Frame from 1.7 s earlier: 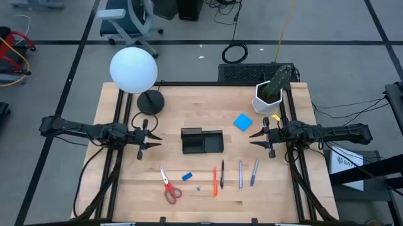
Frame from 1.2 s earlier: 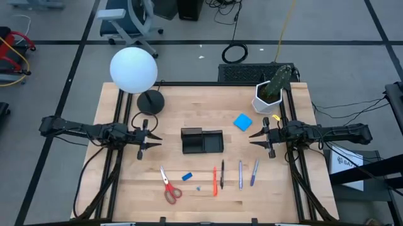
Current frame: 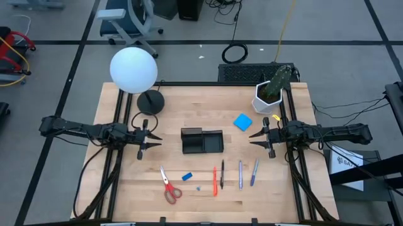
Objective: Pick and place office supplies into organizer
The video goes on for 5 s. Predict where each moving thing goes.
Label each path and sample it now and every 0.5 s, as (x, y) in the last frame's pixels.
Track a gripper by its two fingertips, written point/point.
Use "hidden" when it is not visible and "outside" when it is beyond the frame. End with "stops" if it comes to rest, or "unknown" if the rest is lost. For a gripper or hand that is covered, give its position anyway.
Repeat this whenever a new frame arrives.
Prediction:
robot's left gripper: (162, 140)/(162, 144) (162, 140)/(162, 144) (162, 140)/(162, 144) (162, 140)/(162, 144) (162, 140)/(162, 144) (162, 140)/(162, 144) (162, 140)/(162, 144) (162, 140)/(162, 144) (162, 138)/(162, 142) (155, 125)/(154, 129) (148, 124)/(146, 129)
robot's right gripper: (250, 143)/(249, 139) (250, 143)/(249, 139) (250, 143)/(249, 139) (250, 143)/(249, 139) (250, 143)/(249, 139) (250, 143)/(249, 139) (250, 143)/(249, 138) (250, 141)/(250, 136) (251, 139)/(251, 135) (258, 124)/(258, 120) (269, 129)/(267, 124)

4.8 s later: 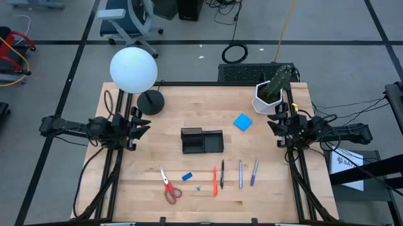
robot's left gripper: (151, 123)/(150, 127) (153, 127)/(151, 132) (169, 133)/(168, 139) (156, 108)/(158, 113) (150, 105)/(152, 110) stops
robot's right gripper: (266, 123)/(265, 118) (280, 136)/(277, 131) (276, 153)/(273, 147) (252, 140)/(252, 133) (250, 132)/(250, 126) (245, 151)/(244, 145) (248, 158)/(246, 154) (251, 164)/(248, 160) (252, 169)/(249, 165) (256, 174)/(252, 171) (257, 177)/(254, 174)

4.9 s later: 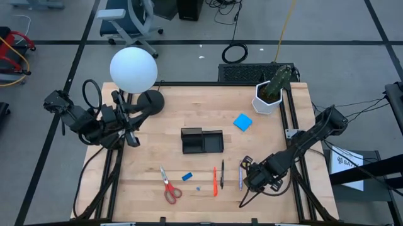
blue and grey pen: hidden hidden hidden hidden hidden hidden (237, 168) (227, 155) (215, 139) (210, 127) (204, 127)
robot's left gripper: (150, 105)/(152, 110) (150, 105)/(152, 110) (150, 105)/(152, 110) (150, 105)/(152, 110) (150, 105)/(152, 110) (150, 105)/(152, 110) (150, 105)/(152, 110) (150, 105)/(152, 110) (151, 107)/(153, 112) (152, 108)/(153, 113) (160, 115)/(161, 120)
robot's right gripper: (257, 178)/(253, 175) (257, 174)/(253, 172) (256, 175)/(252, 173) (256, 176)/(252, 174) (255, 175)/(254, 174) (254, 176)/(253, 175) (240, 169)/(240, 168) (221, 158)/(220, 156) (211, 139)/(211, 137) (208, 125)/(208, 124) (203, 124)/(203, 123)

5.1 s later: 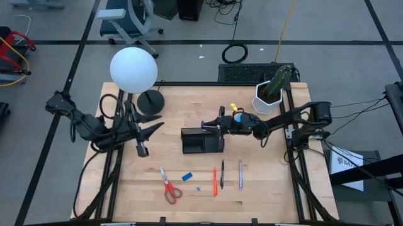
robot's right gripper: (202, 125)/(202, 124) (196, 127)/(197, 126) (196, 127)/(197, 122) (197, 127)/(197, 122) (199, 132)/(199, 127) (210, 144)/(209, 139) (224, 156)/(222, 152) (234, 163)/(232, 160) (240, 171)/(237, 169) (242, 171)/(238, 170) (243, 176)/(239, 175)

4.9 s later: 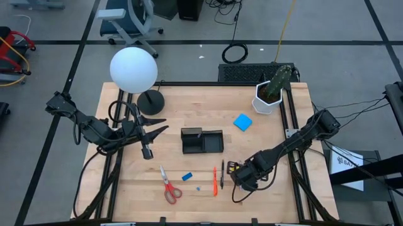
light purple pen: hidden hidden hidden hidden hidden hidden (205, 158) (203, 144) (202, 130) (200, 127) (199, 128)
robot's right gripper: (243, 175)/(239, 174) (243, 178)/(239, 177) (242, 179)/(240, 179) (240, 179)/(239, 178) (236, 176)/(235, 176) (218, 172)/(217, 171) (198, 155)/(198, 154) (203, 131)/(203, 130) (201, 125)/(201, 124) stops

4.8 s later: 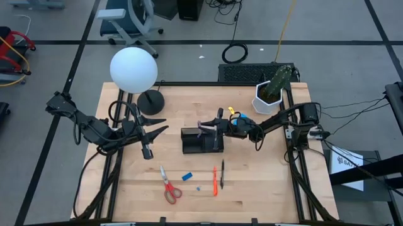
light purple pen: (200, 127) (197, 130) (195, 133) (192, 136) stops
robot's right gripper: (199, 126)/(200, 123) (199, 127)/(200, 122) (200, 127)/(201, 122) (206, 134)/(206, 128) (211, 143)/(210, 138) (214, 156)/(213, 151) (223, 161)/(220, 157) (222, 167)/(219, 165) (224, 174)/(220, 173) stops

